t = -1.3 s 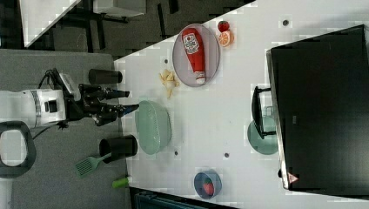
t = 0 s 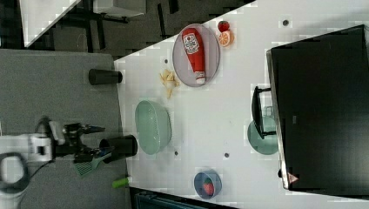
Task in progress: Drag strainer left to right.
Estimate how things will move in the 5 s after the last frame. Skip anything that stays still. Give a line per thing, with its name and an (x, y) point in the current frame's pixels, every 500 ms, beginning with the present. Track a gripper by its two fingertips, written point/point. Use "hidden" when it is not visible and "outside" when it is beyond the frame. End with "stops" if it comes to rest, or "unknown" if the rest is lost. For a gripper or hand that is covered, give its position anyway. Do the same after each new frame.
green oval strainer: (153, 127) (153, 127) (153, 127) (154, 128) (158, 130) (164, 125) (171, 122) (181, 121) (198, 121) (215, 122) (223, 122)
black robot gripper: (105, 129)/(115, 148) (126, 126)/(132, 146) (146, 123)/(150, 143) (158, 121)/(161, 143) (161, 121)/(166, 144) (169, 114)/(172, 139) (178, 110)/(180, 137) (189, 108)/(190, 137) (210, 107)/(210, 137) (230, 106)/(230, 136) (226, 109)/(228, 137)

